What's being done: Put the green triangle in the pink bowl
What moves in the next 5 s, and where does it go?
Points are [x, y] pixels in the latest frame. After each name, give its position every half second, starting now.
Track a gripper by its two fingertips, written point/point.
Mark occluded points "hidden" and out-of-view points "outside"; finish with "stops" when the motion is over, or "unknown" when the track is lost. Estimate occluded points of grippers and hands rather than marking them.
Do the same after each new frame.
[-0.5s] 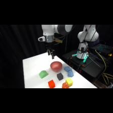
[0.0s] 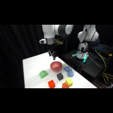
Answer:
gripper: [51, 56]/[54, 60] [51, 59]/[55, 62] [51, 61]/[55, 64] [49, 63]/[53, 67] [46, 65]/[50, 69] [44, 68]/[47, 72] [43, 69]/[47, 73] [44, 71]/[48, 74] [43, 71]/[47, 75] [43, 73]/[45, 74] [43, 71]/[44, 72]

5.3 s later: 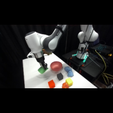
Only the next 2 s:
green triangle block: [43, 70] [51, 63] [56, 61] [56, 61] [56, 67]
gripper: [44, 68]/[46, 69] [52, 62]/[54, 63] [57, 60]/[58, 61] [57, 60]/[58, 61] [54, 58]/[59, 61]

